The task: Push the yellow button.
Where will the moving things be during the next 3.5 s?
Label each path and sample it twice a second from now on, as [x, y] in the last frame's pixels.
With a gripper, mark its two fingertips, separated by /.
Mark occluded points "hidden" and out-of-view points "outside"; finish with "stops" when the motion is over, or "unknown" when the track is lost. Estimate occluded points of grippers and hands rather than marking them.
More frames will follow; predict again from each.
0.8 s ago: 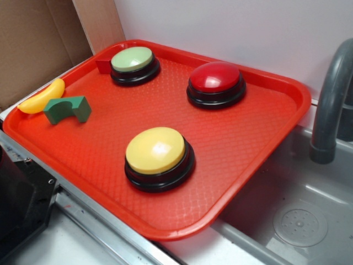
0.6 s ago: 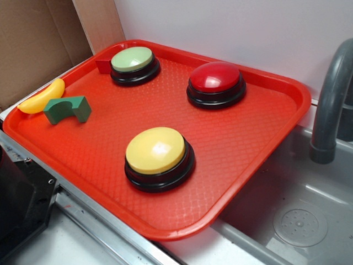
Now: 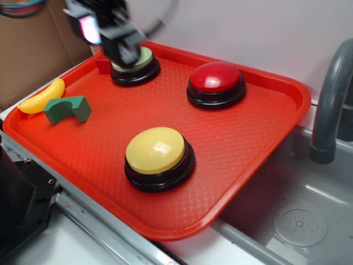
robot's right gripper: [95, 45]/[123, 61] [151, 101]/[173, 137] [142, 129]/[154, 166] [162, 128]/[172, 163] [145, 79]/[152, 112] [140, 67]/[144, 97] [126, 48]/[129, 77] [117, 41]/[122, 70]

